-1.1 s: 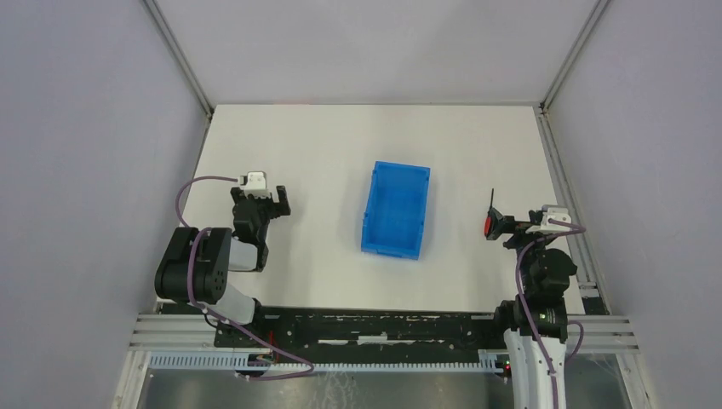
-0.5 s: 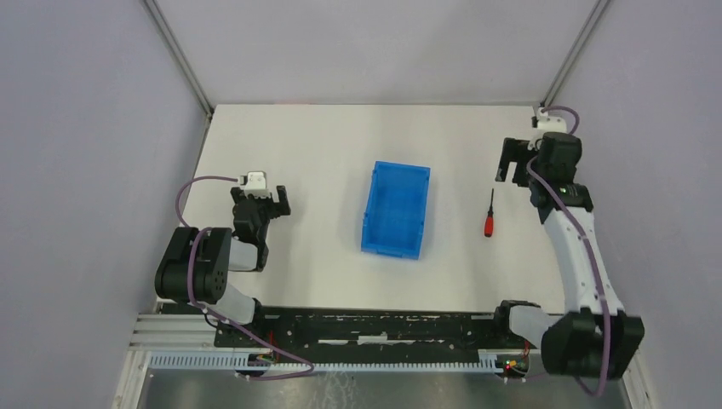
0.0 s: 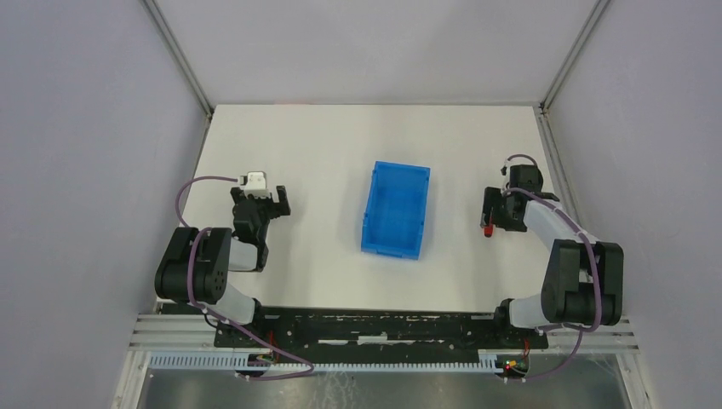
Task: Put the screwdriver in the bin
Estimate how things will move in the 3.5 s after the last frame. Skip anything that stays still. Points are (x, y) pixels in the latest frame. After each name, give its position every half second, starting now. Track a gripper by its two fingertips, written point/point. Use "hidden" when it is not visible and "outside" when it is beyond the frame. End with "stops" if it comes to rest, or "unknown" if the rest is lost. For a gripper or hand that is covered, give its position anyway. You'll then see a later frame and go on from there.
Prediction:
red-handled screwdriver: (490, 215) (503, 195) (473, 179) (391, 186) hidden (395, 220) stops
right gripper: (483, 224)/(505, 226) (497, 207)/(508, 209) (470, 194)/(479, 195) (395, 209)/(404, 209) (396, 232)/(407, 232) (387, 223)/(407, 225) (434, 205)/(473, 208) (463, 237)/(514, 238)

